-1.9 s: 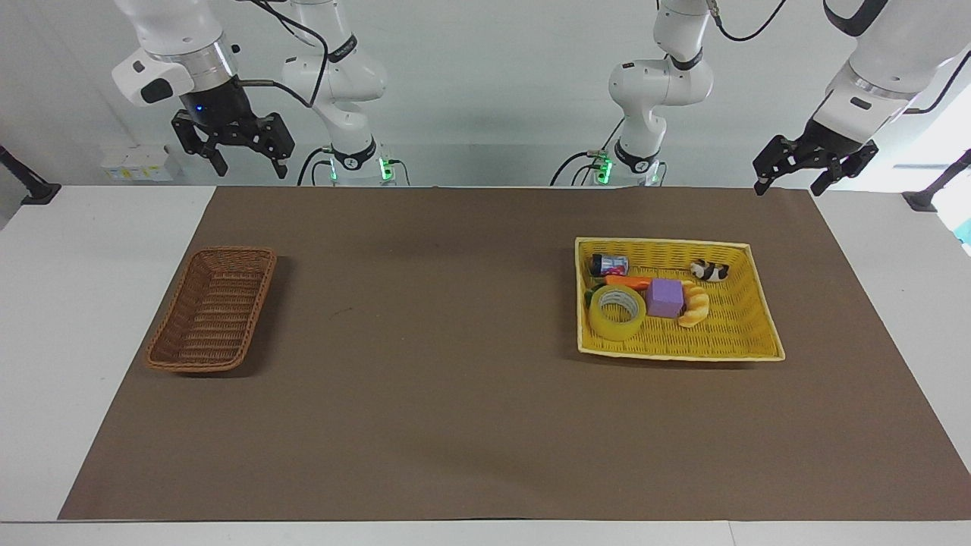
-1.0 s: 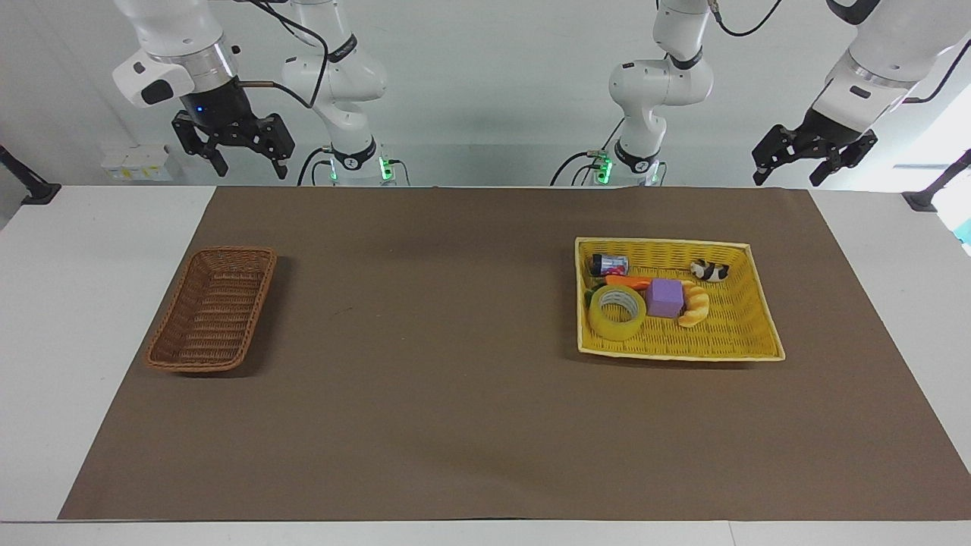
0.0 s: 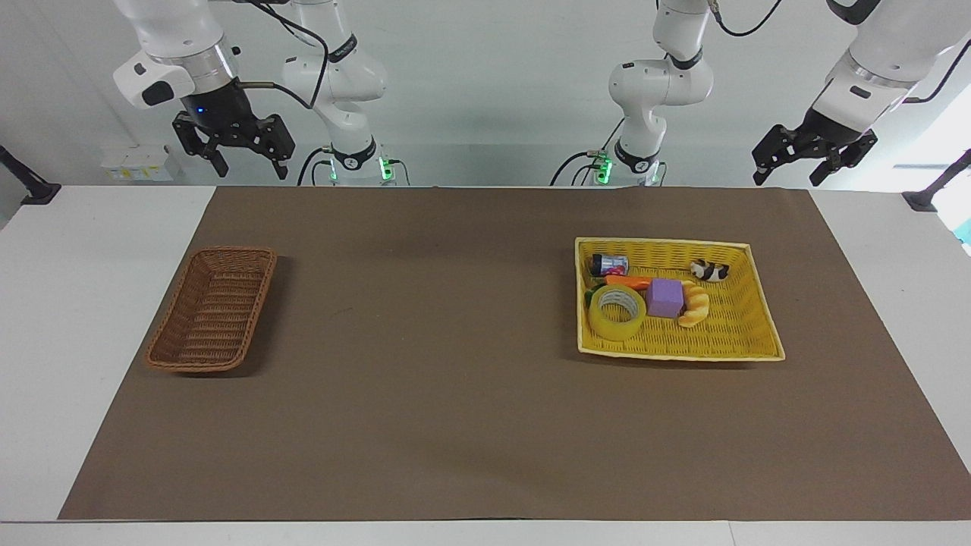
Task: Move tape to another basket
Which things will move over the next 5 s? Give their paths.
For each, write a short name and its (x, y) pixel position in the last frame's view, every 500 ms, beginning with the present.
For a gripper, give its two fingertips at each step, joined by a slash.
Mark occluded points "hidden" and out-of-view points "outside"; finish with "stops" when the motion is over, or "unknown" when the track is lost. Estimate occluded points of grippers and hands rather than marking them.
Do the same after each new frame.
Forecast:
robot's left gripper: (761, 181)/(814, 181) (761, 181)/(814, 181) (761, 181)/(814, 181) (761, 181)/(814, 181) (761, 181)/(814, 181) (752, 180)/(805, 181) (726, 199)/(777, 203) (679, 239)/(726, 246) (643, 277)/(686, 285) (624, 310)/(650, 315) (618, 319)/(638, 323)

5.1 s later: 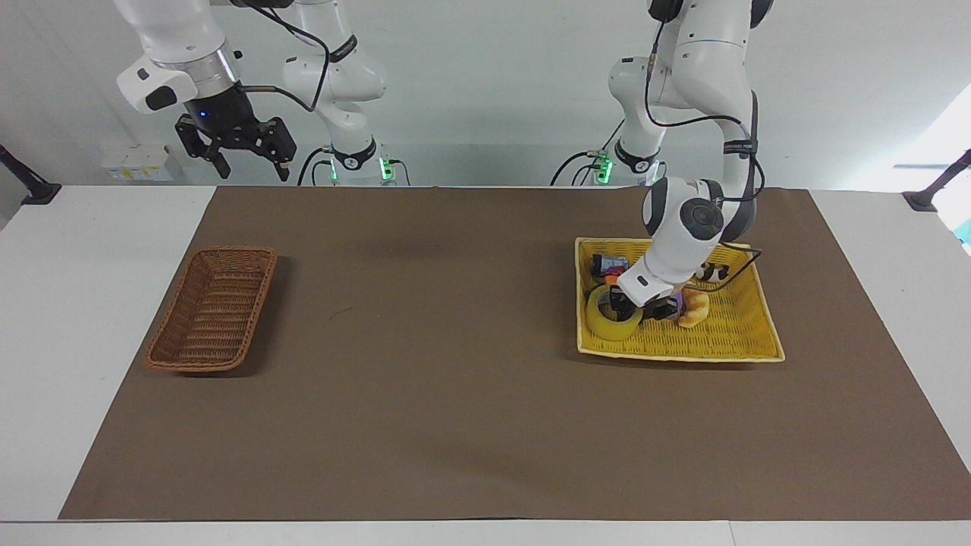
yellow tape roll: (613, 312) (613, 312) (633, 286) (545, 251) (483, 225) (454, 211) (436, 202) (416, 193) (407, 192) (362, 197) (282, 216)
robot's left gripper: (620, 320)/(638, 324) (641, 308)/(652, 311) (637, 283)/(648, 283) (561, 257)/(571, 256) (495, 232)/(506, 232) (468, 221)/(478, 222) (448, 211)/(458, 213) (433, 200)/(449, 204) (445, 179)/(486, 189) (538, 213)/(578, 214) (649, 245)/(695, 246)
robot's right gripper: (229, 174)/(284, 176) (229, 174)/(284, 176) (267, 175)/(318, 169) (345, 181)/(387, 166) (407, 206)/(446, 188) (400, 206)/(437, 186) (399, 206)/(436, 186) (405, 199)/(414, 193) (403, 199)/(403, 199) (341, 207)/(341, 207) (250, 237)/(250, 237)

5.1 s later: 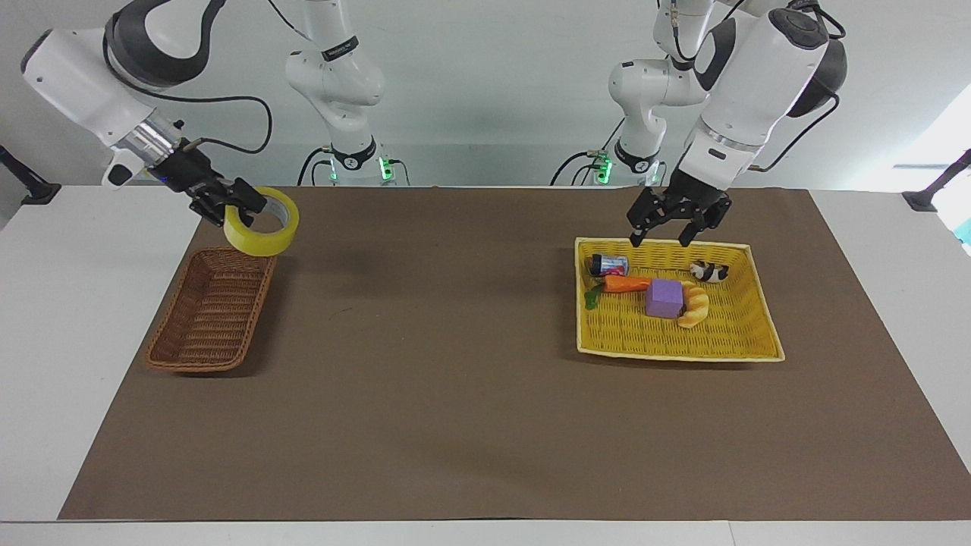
yellow tape roll: (261, 221) (228, 267) (212, 282) (211, 288) (214, 298) (210, 300) stops
robot's left gripper: (671, 245)/(720, 247) (726, 210)/(779, 213) (741, 199)/(794, 201) stops
robot's right gripper: (235, 254)/(235, 254) (218, 277)/(218, 277) (211, 287)/(211, 286) (211, 295)/(216, 293) (197, 298)/(220, 289) (160, 302)/(199, 286) (157, 270)/(212, 259) (225, 228)/(278, 227) (219, 178)/(272, 181) (239, 168)/(292, 173) (238, 164)/(291, 169)

